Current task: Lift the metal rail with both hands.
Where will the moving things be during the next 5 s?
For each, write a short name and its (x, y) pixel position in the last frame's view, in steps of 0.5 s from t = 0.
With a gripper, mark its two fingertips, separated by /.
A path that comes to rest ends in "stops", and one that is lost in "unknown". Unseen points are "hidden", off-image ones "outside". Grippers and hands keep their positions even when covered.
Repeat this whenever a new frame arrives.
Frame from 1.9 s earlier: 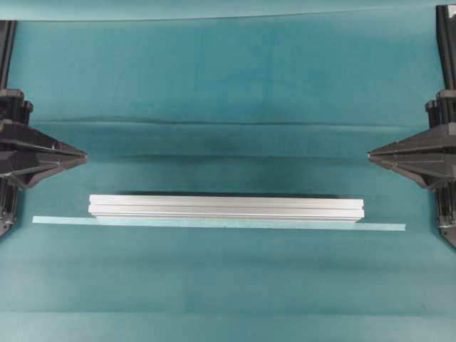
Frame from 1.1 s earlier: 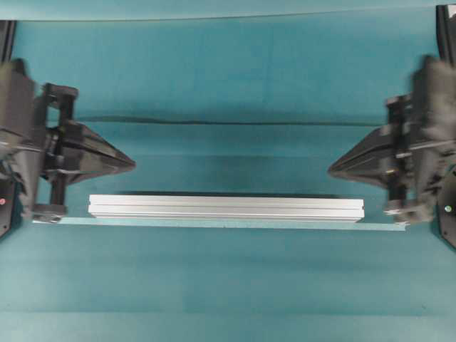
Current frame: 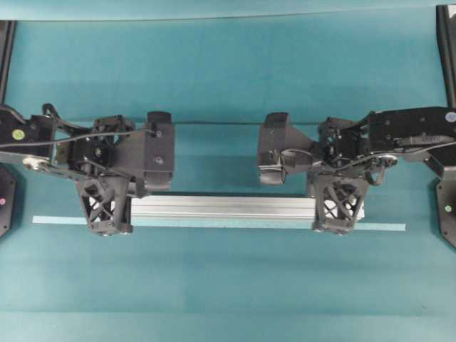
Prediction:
silver metal rail: (227, 208) (227, 208) (227, 208) (227, 208) (227, 208) (227, 208) (227, 208) (228, 205) (228, 196) (228, 180) (229, 167)
robot's left gripper: (160, 194)/(160, 194) (164, 176)/(163, 219) (166, 178)/(164, 225) (176, 188)/(175, 232) (174, 192)/(173, 234) (168, 193)/(167, 233) (167, 206)/(167, 222) (171, 205)/(170, 221) (167, 190)/(167, 207) (163, 175)/(163, 194) (163, 162)/(163, 182)
robot's right gripper: (308, 199)/(308, 196) (294, 220)/(297, 179) (293, 229)/(295, 184) (291, 233)/(293, 189) (287, 236)/(289, 194) (288, 235)/(290, 195) (289, 224)/(290, 206) (290, 225)/(291, 207) (296, 213)/(298, 193) (299, 199)/(301, 178) (304, 187)/(305, 165)

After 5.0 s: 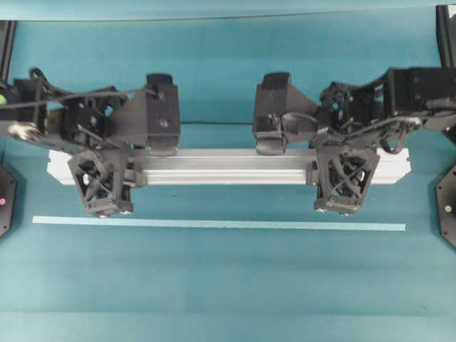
silver metal rail: (229, 167) (232, 148) (236, 130) (234, 126) (231, 135) (227, 152) (224, 169) (222, 184) (223, 196) (224, 207) (225, 208)
robot's left gripper: (162, 161)/(163, 181) (162, 144)/(163, 165) (162, 127)/(163, 150) (161, 122)/(162, 146) (157, 136)/(158, 158) (161, 156)/(162, 176) (163, 171)/(163, 189) (163, 181)/(164, 197) (166, 195)/(166, 211) (166, 200)/(166, 216) (168, 202)/(168, 218)
robot's right gripper: (304, 186)/(305, 164) (311, 173)/(313, 149) (320, 158)/(321, 132) (318, 156)/(320, 130) (311, 159)/(313, 135) (295, 179)/(297, 157) (287, 192)/(288, 172) (285, 203)/(286, 183) (287, 220)/(288, 202) (285, 223)/(285, 205) (286, 224)/(287, 206)

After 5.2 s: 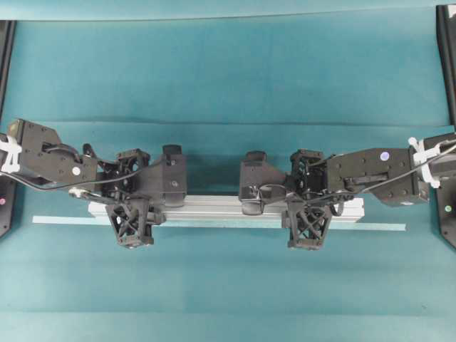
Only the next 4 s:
robot's left gripper: (169, 202)/(169, 218) (171, 203)/(171, 218) (168, 194)/(169, 226) (168, 189)/(169, 230) (172, 173)/(170, 219) (162, 151)/(160, 202) (150, 139)/(148, 193) (130, 130)/(127, 186) (127, 130)/(124, 186)
robot's right gripper: (286, 223)/(287, 205) (286, 223)/(288, 205) (286, 232)/(289, 197) (284, 234)/(288, 193) (280, 221)/(283, 175) (297, 204)/(300, 154) (310, 194)/(312, 141) (328, 190)/(329, 136) (337, 187)/(337, 131)

